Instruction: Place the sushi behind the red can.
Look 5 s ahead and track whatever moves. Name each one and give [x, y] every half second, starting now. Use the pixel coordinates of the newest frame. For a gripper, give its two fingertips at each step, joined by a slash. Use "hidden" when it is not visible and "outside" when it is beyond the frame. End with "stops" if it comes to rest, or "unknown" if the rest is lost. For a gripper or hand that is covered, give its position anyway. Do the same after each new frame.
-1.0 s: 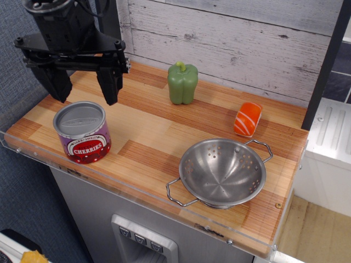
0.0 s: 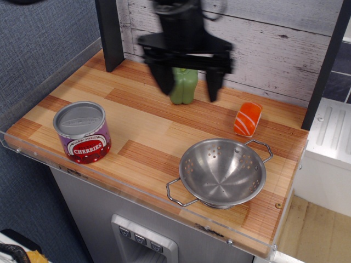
orange salmon sushi: [248, 119] [248, 119] [247, 119] [247, 120] [247, 121] [240, 117] [205, 92] [150, 79] [99, 72] [93, 86] [89, 100]
black robot gripper: [167, 94]/[213, 101] [204, 98]/[243, 107] [225, 108]/[262, 119] [229, 118]/[265, 131] [232, 123]/[259, 135] [225, 120]/[252, 131] [188, 96]/[220, 104] [135, 84]/[166, 90] [86, 80]/[116, 83] [81, 91]/[108, 96] [80, 103]/[106, 110]

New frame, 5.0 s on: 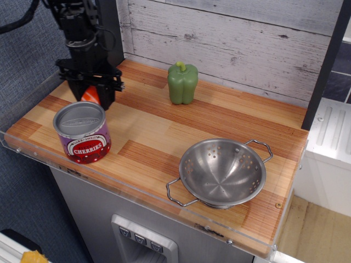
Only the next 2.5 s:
black robot gripper: [80, 103]/[106, 110] [76, 105]/[104, 111] [73, 107]/[107, 111] [76, 95]/[112, 100] [79, 78]/[120, 83] [82, 64]/[127, 69]

